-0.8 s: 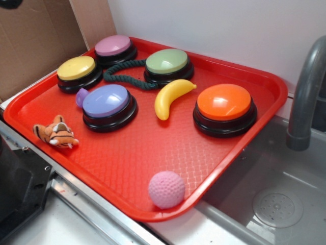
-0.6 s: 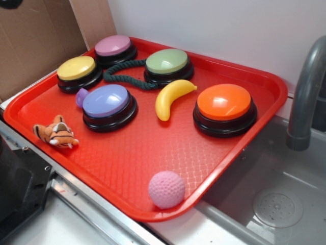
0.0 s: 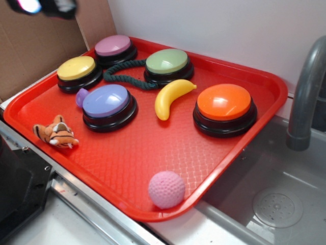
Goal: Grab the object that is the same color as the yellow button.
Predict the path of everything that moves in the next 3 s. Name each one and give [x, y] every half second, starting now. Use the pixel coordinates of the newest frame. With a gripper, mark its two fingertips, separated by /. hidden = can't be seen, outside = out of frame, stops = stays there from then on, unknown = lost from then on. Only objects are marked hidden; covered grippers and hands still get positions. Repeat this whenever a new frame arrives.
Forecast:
yellow toy banana: [171, 95] [171, 95] [171, 95] [164, 91] [146, 77] [127, 63] [109, 48]
robot's right gripper: [37, 14]/[67, 17] [108, 50]/[144, 47] [139, 76]/[173, 74] [147, 93]/[179, 93] [155, 96]/[179, 98] [148, 84]/[168, 90] [112, 47]/[129, 55]

